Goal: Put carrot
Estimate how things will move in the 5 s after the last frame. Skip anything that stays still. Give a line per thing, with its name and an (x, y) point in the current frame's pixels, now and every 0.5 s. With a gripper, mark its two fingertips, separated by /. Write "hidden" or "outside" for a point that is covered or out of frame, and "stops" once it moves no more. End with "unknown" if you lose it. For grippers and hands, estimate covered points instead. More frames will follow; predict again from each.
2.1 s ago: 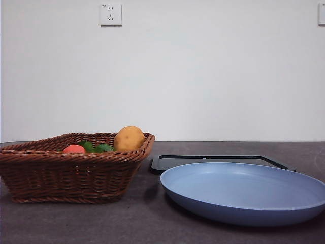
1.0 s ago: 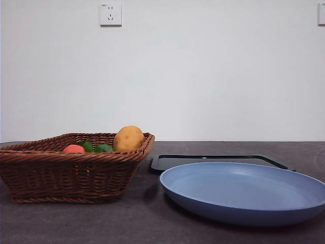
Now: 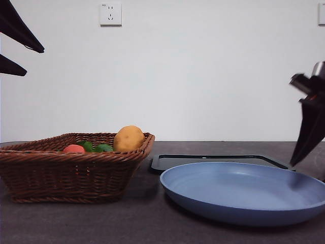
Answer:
blue plate: (245, 193) (247, 170) (249, 124) (249, 118) (247, 115) (247, 124) (249, 130) (243, 129) (225, 142) (215, 157) (215, 158)
carrot with green leaves: (78, 156) (78, 156) (78, 156) (81, 155) (129, 82) (201, 69) (222, 109) (229, 115) (230, 133) (221, 149) (221, 150)
left gripper: (44, 50)/(26, 73) (54, 45)/(32, 76) (76, 106)/(43, 123) (89, 156)/(61, 160) (126, 82)/(112, 84) (201, 68)/(184, 68) (227, 110)/(204, 107) (213, 69)/(187, 71) (191, 4)/(166, 12) (195, 1)/(170, 7) (161, 11)/(150, 13)
right gripper: (291, 165)/(319, 185) (309, 167)/(318, 177) (315, 127)/(320, 135) (315, 122)/(320, 130) (311, 120)/(316, 128) (309, 121)/(314, 128) (314, 126)/(319, 132) (303, 128)/(308, 133) (271, 139)/(276, 141) (257, 153)/(268, 159) (271, 112)/(280, 116)

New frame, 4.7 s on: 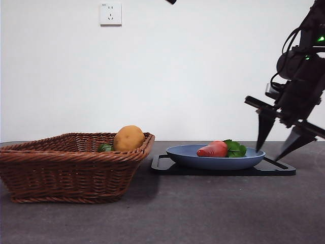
left gripper: (197, 0)/(173, 4) (137, 19)/(134, 20) (37, 37)/(35, 39) outside outside outside outside outside outside outside outside
right gripper: (256, 152)/(275, 161) (280, 87)/(283, 88) (297, 56)/(299, 59) outside outside outside outside outside outside outside outside

